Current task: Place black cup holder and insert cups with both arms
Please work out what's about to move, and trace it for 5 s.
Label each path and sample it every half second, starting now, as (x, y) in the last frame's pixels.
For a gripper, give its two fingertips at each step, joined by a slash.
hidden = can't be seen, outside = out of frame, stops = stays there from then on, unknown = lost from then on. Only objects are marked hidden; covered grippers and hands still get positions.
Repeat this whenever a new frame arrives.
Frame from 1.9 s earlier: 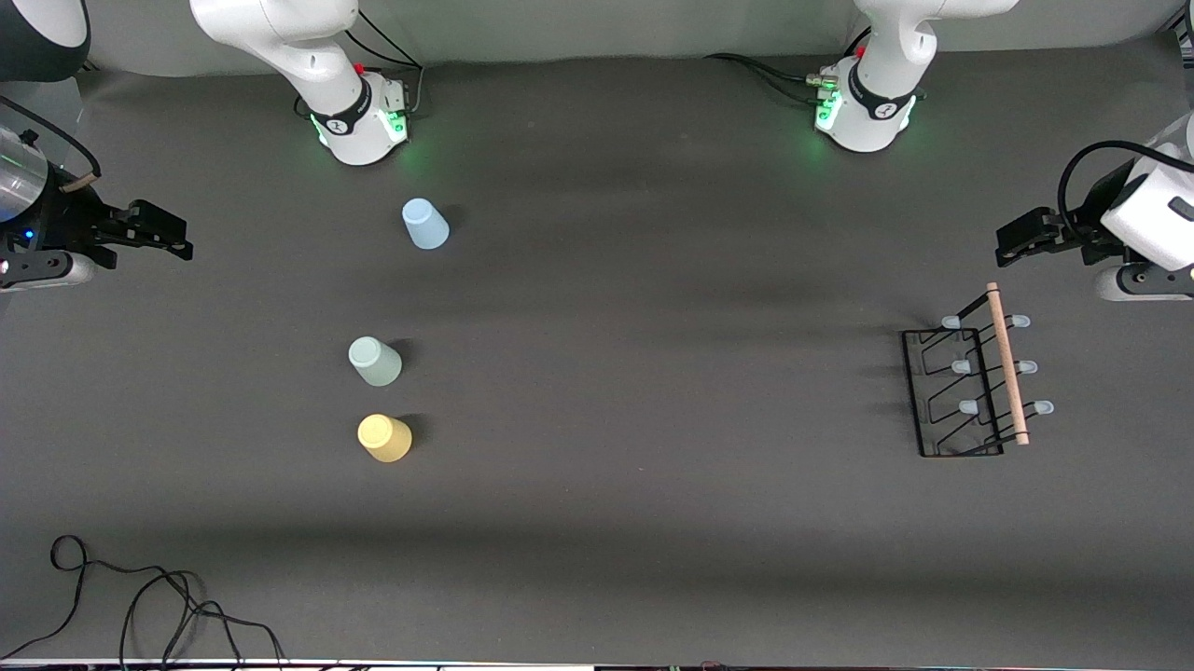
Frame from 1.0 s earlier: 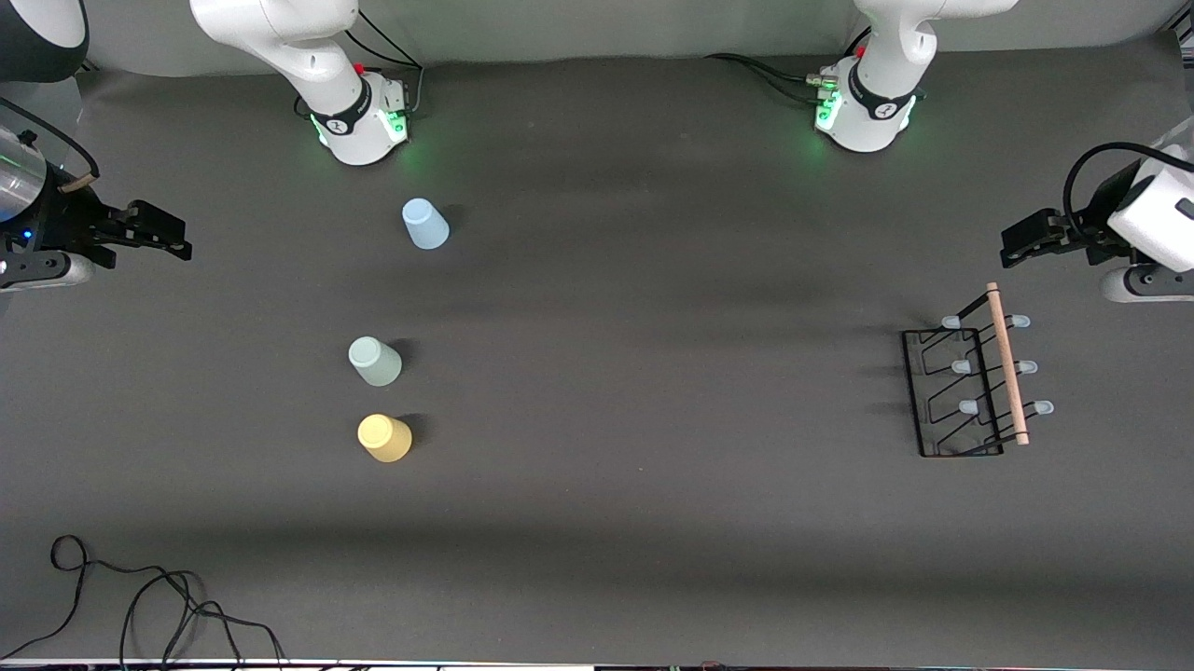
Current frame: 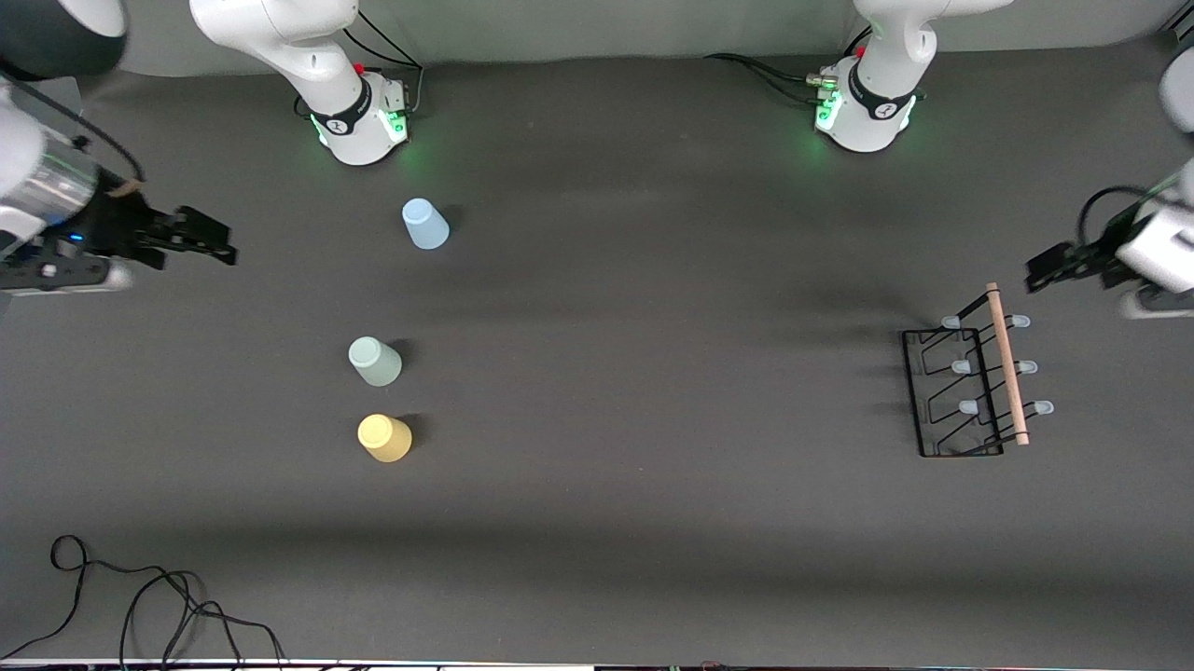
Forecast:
black wire cup holder with wooden handle: (970, 380) (970, 380) (970, 380) (998, 370) (988, 357) (814, 348) (609, 342) (555, 326) stops
pale green cup: (375, 360) (375, 360) (375, 360) (375, 360) (374, 359) (345, 343) (264, 300) (247, 296) (254, 298) (274, 296) (351, 293)
robot's left gripper: (1032, 287)/(1102, 283) (973, 338)/(1033, 336) (978, 349)/(1011, 348) (1007, 347)/(1017, 347) (1042, 330)/(1054, 329) (803, 315)/(815, 314) (594, 291)/(605, 291) (539, 284)/(549, 284) (536, 294)/(553, 294) (597, 319)/(660, 318) (850, 326)/(920, 325)
robot's right gripper: (167, 263)/(232, 259) (264, 300)/(322, 295) (310, 331)/(361, 327) (334, 360)/(381, 357) (349, 360)/(393, 357) (336, 345)/(372, 342) (234, 291)/(278, 288) (219, 287)/(265, 285) (228, 289)/(273, 287) (240, 287)/(286, 287) (326, 280)/(370, 287)

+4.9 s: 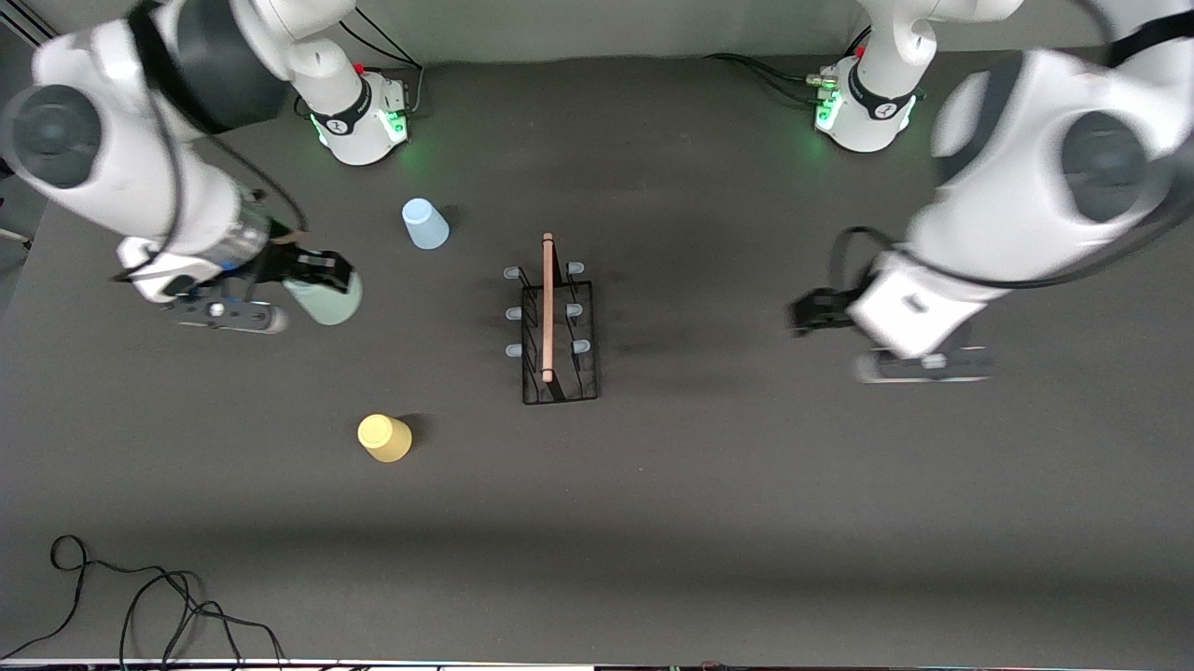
pale green cup: (325, 293) (441, 295) (517, 295) (515, 280) (513, 265) (507, 269) (504, 276) (514, 285) stops
robot's left gripper: (803, 330)/(872, 329) (972, 308)/(1044, 310) (994, 270)/(1074, 273) (1004, 255)/(1084, 259) stops
robot's right gripper: (300, 281)/(345, 286) (426, 279)/(466, 293) (493, 279)/(530, 292) (488, 237)/(525, 249) (493, 244)/(528, 255) (491, 245)/(527, 257) (486, 262)/(522, 274) (486, 265)/(530, 281) (439, 275)/(493, 290) (333, 363)/(387, 366) (342, 413)/(393, 416)

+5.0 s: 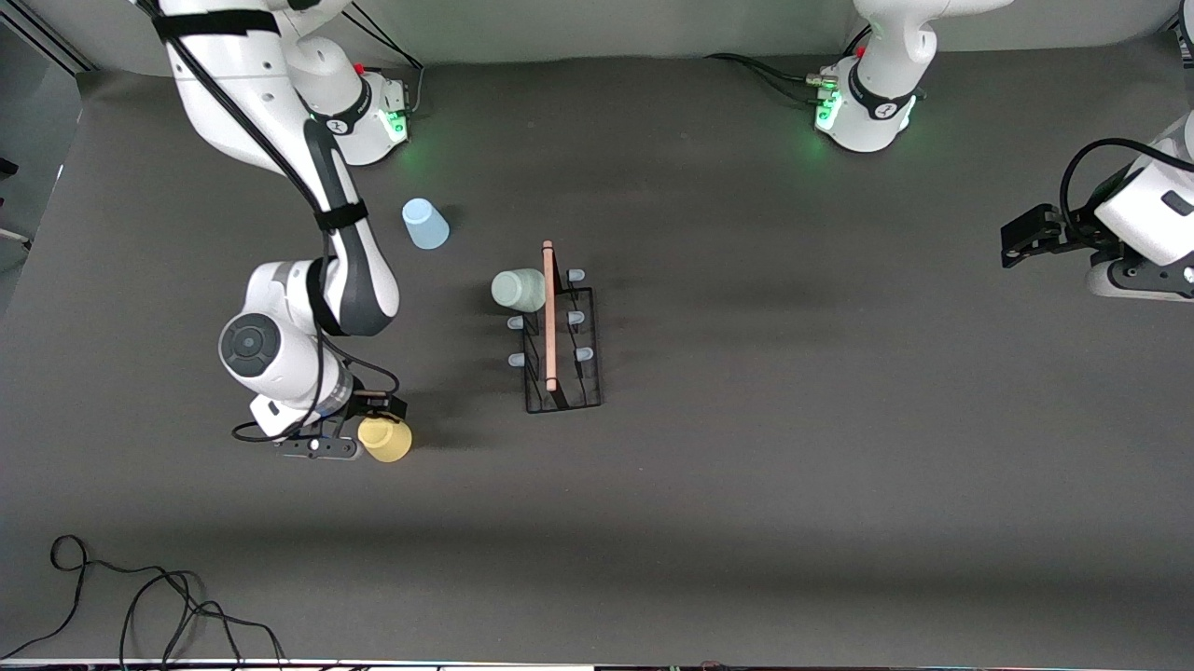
yellow cup: (384, 438) (397, 421) (410, 404) (454, 375) (508, 351) (521, 367) stops
robot's right gripper: (344, 414)/(394, 418) (355, 430)/(400, 434) (364, 424)/(399, 427) (432, 363)/(468, 373) (485, 338)/(521, 350) (484, 340)/(533, 357) (379, 319)/(437, 336) (177, 276)/(245, 281) (134, 275)/(207, 274) (136, 276)/(209, 274) (128, 285)/(201, 280)

